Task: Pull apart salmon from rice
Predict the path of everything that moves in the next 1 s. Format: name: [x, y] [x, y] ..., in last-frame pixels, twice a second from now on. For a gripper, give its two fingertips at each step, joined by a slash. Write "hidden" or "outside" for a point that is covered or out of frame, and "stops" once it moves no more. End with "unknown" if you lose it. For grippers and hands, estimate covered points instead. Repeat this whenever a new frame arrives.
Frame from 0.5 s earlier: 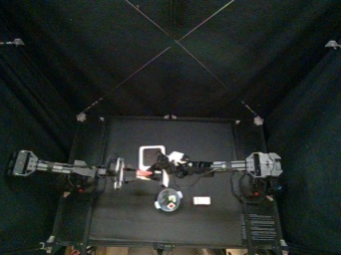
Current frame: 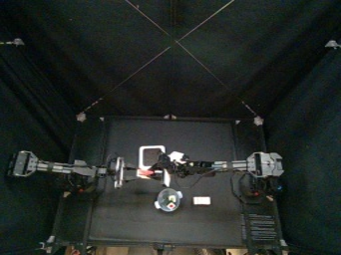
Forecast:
salmon slice: [146, 172] [157, 175] [169, 175]
white rice block: [143, 174] [142, 169] [142, 165]
left gripper: [142, 177]/[142, 169] [140, 174]/[140, 166] [140, 169]/[140, 162]
right gripper: [148, 170]/[147, 176] [159, 171]/[158, 177] [172, 172]/[171, 178]

